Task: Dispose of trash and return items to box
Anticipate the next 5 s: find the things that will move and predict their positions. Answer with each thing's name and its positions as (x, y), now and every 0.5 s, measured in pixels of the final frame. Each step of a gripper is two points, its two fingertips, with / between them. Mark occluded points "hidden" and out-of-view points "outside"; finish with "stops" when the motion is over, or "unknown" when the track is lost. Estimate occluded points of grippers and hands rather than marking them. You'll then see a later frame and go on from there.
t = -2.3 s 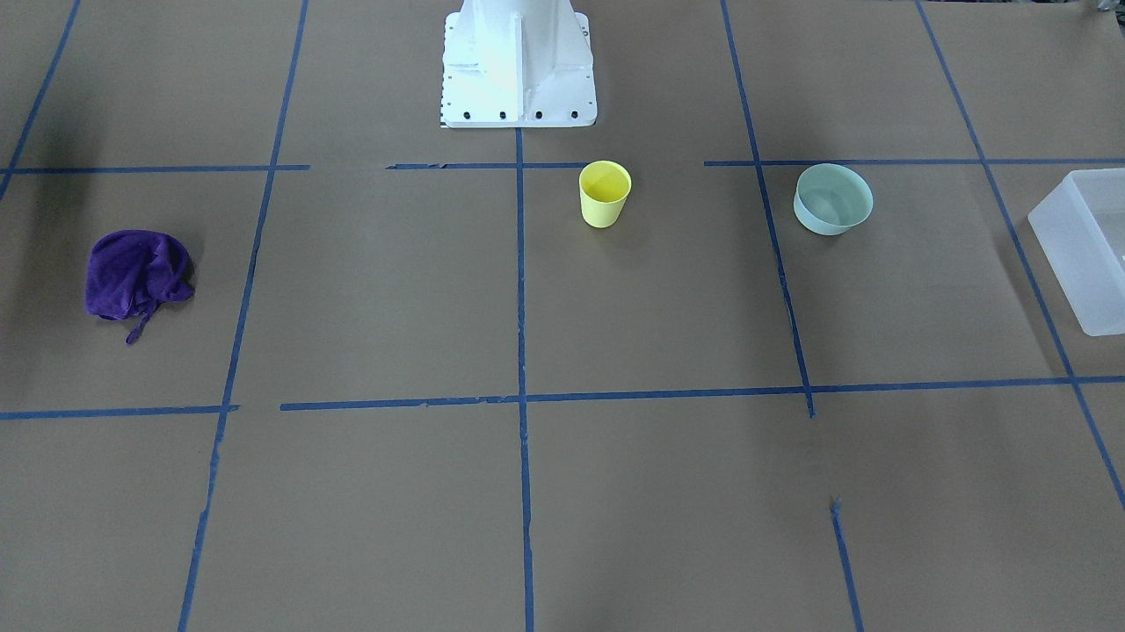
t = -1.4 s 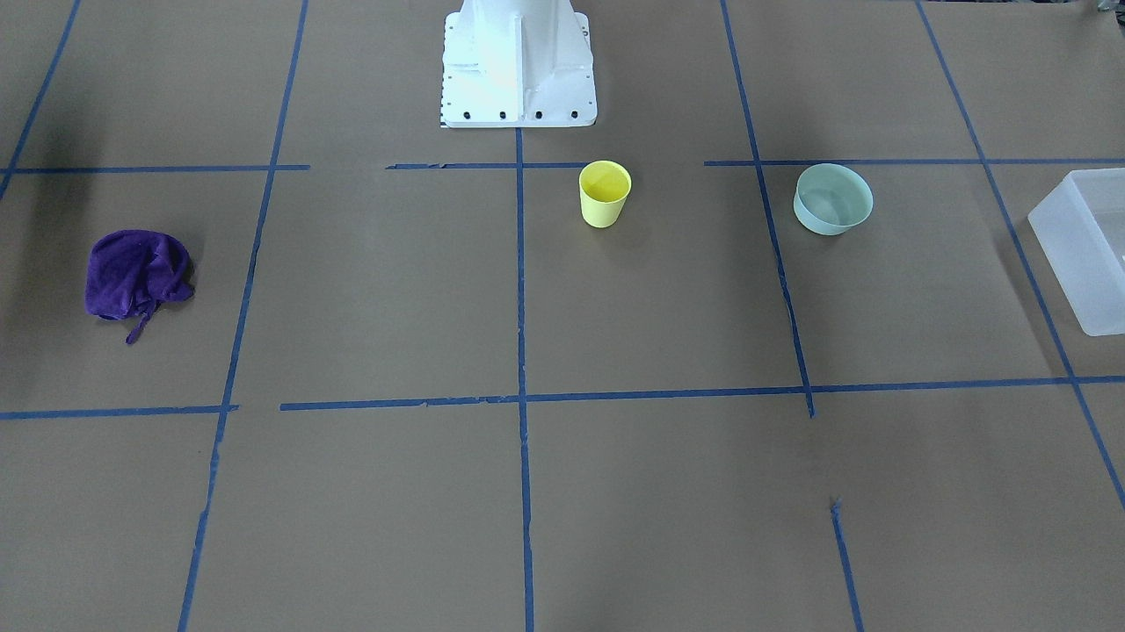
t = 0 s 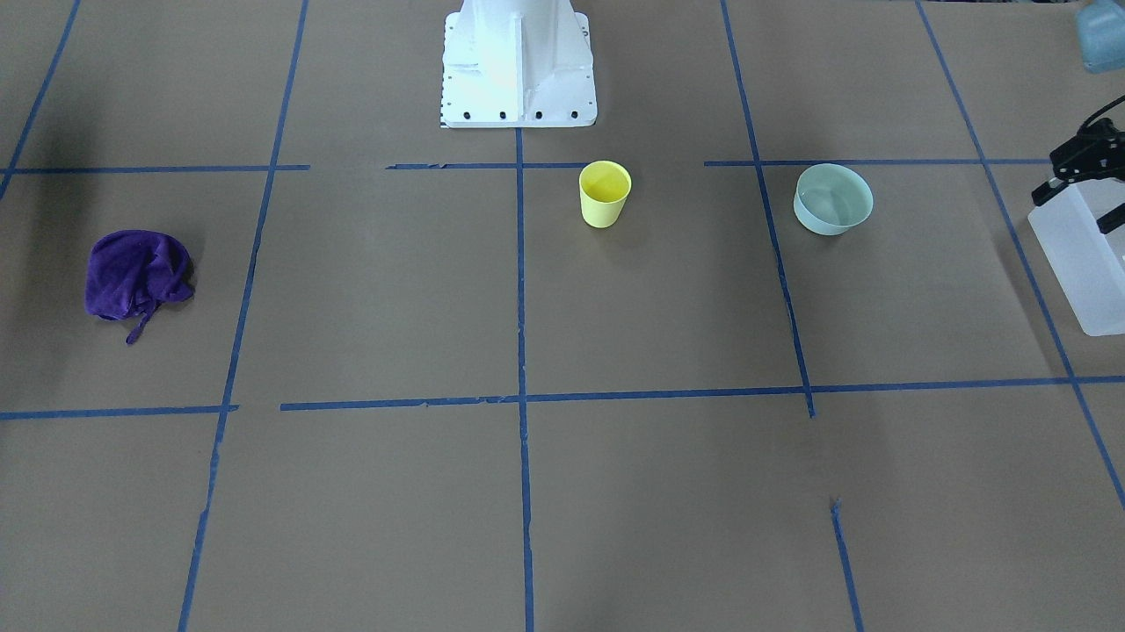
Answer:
yellow cup: (605, 193) (605, 193) (605, 193) (605, 193) (608, 193) (624, 192) (640, 190) (755, 193) (976, 199) hidden hidden
robot's left gripper: (1092, 228)/(1032, 202) (882, 194)/(830, 177) (717, 163)/(667, 157) (666, 170)/(612, 173) (658, 178)/(605, 183) (635, 190)/(607, 193) (620, 184)/(618, 184) (765, 203)/(763, 203) (990, 205)/(987, 205) outside outside

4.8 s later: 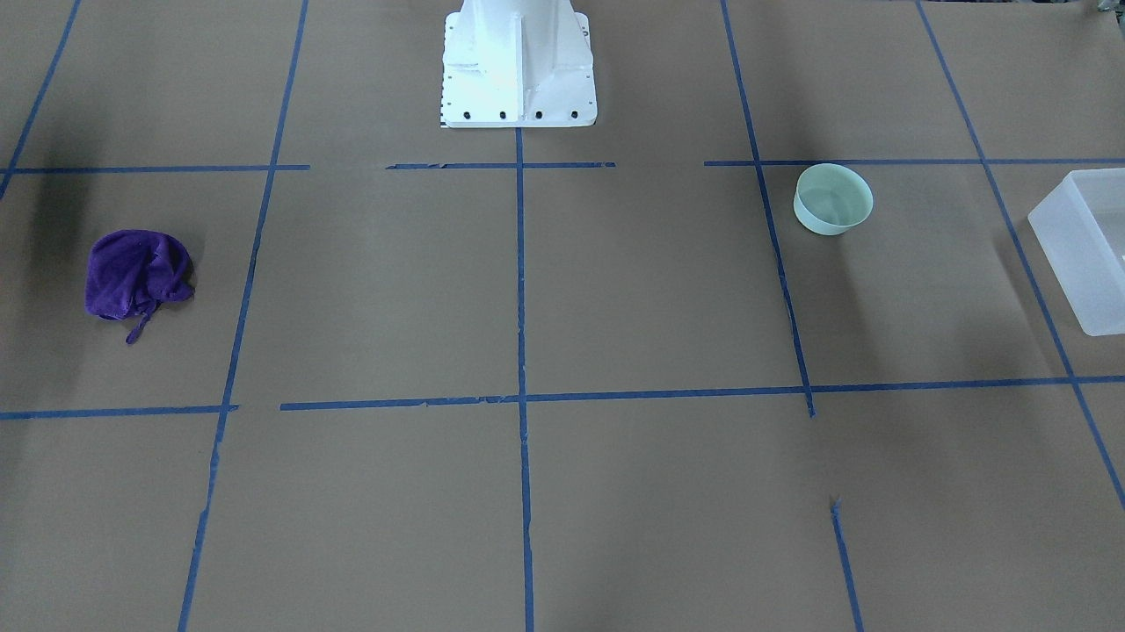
robot's left gripper: outside outside outside outside outside/(1123, 206) outside/(1123, 204) (1074, 225)/(1018, 211) (1014, 217)/(960, 202) (983, 210)/(932, 194) (978, 206)/(927, 191) (977, 202)/(926, 187)
robot's right gripper: outside outside outside outside outside outside (2, 262)/outside (25, 258)/outside (120, 255)/(62, 268) (148, 272)/(102, 276) (132, 270)/(128, 270)

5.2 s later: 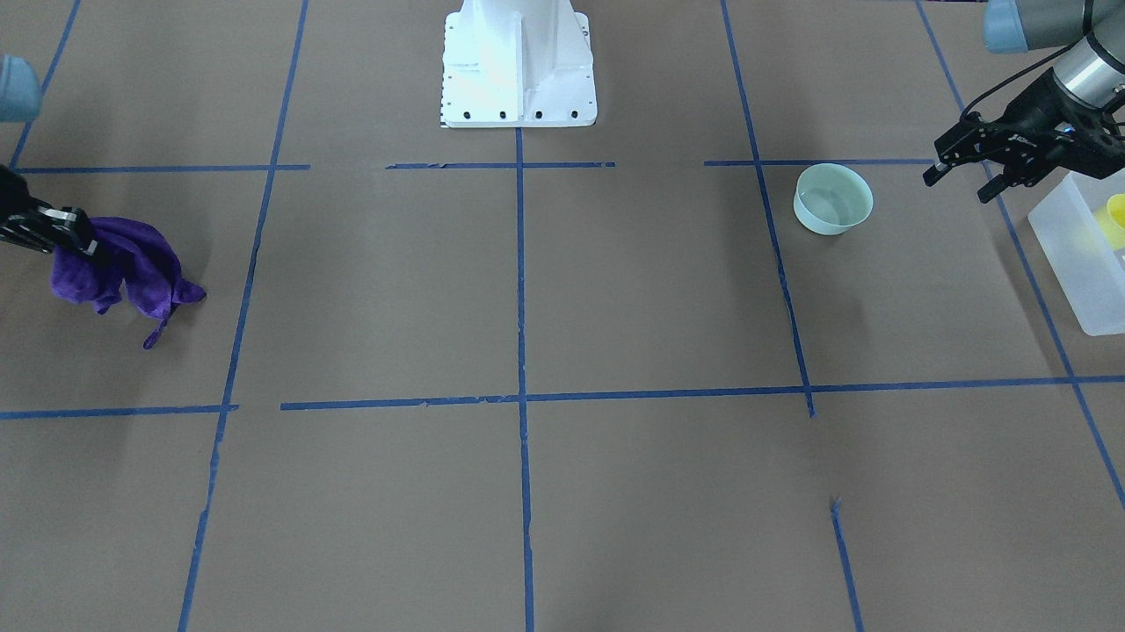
pale green bowl: (833, 198) (833, 198) (833, 198) (833, 198) (833, 198) (833, 198) (833, 198) (832, 198) (832, 195) (853, 172) hidden
robot's left gripper: (977, 199)/(927, 183) (977, 191)/(926, 176) (974, 191)/(924, 176) (971, 190)/(921, 175) (926, 186)/(877, 171) (918, 186)/(868, 177) (898, 191)/(849, 184) (874, 207)/(834, 204) (854, 209)/(849, 209) (889, 177)/(888, 177) (1053, 189)/(1052, 189)
robot's right gripper: (104, 261)/(100, 261) outside outside outside outside outside outside outside outside stops

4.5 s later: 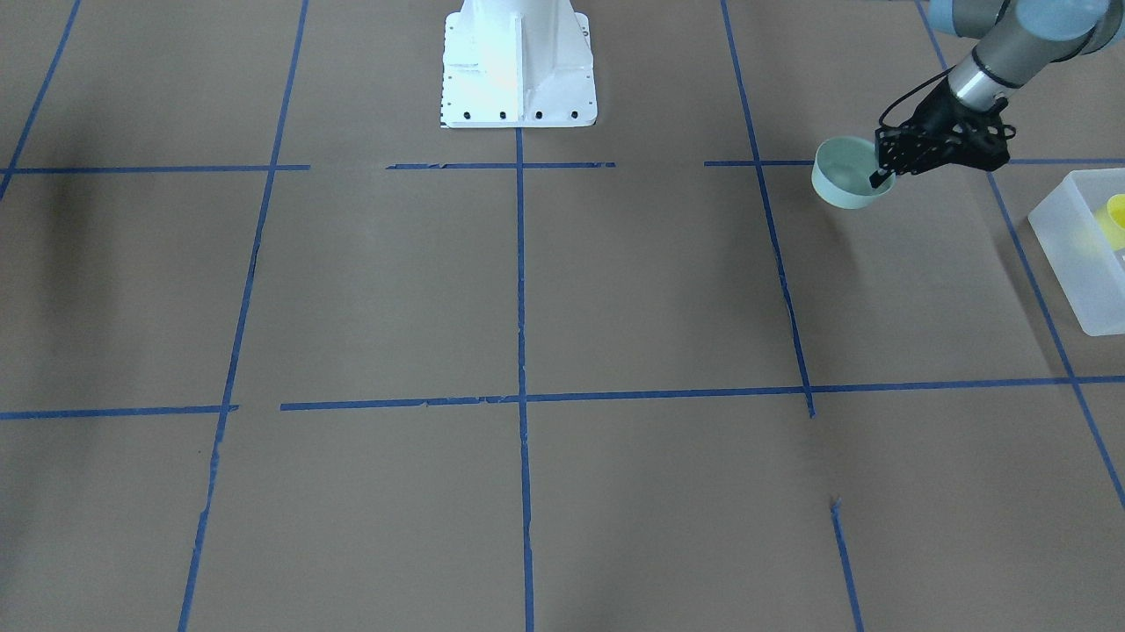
robot's left gripper: (886, 179)/(884, 178) (1046, 188)/(1044, 187) outside outside outside outside outside outside outside outside/(1112, 159) outside/(1108, 163)

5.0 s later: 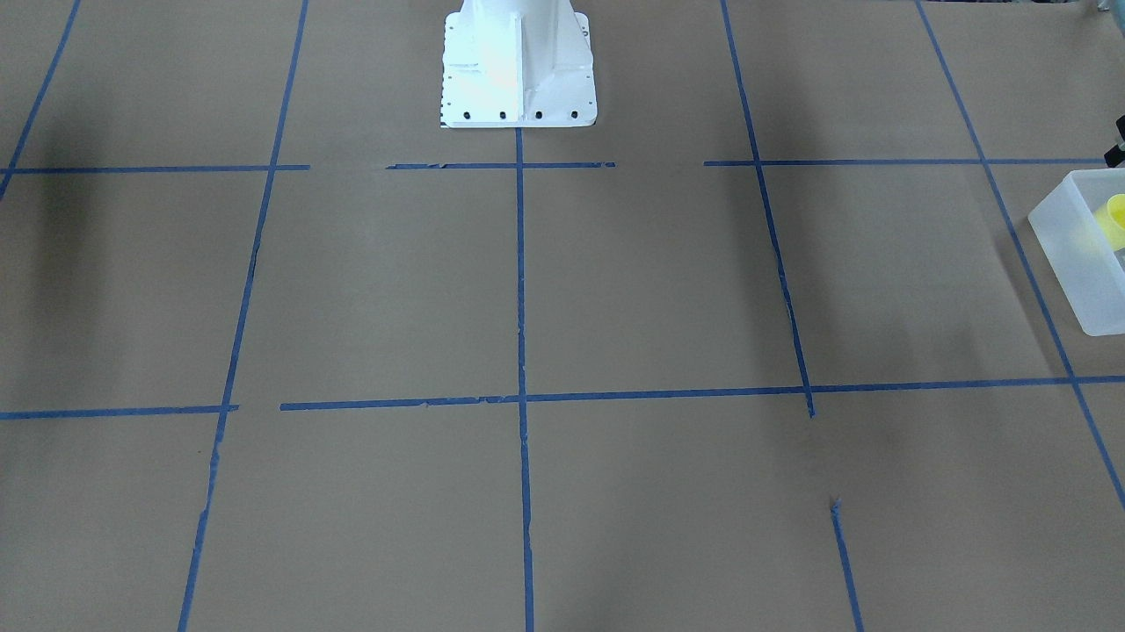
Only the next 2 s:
robot's left gripper: outside/(1109, 163) outside/(1123, 156) outside outside outside

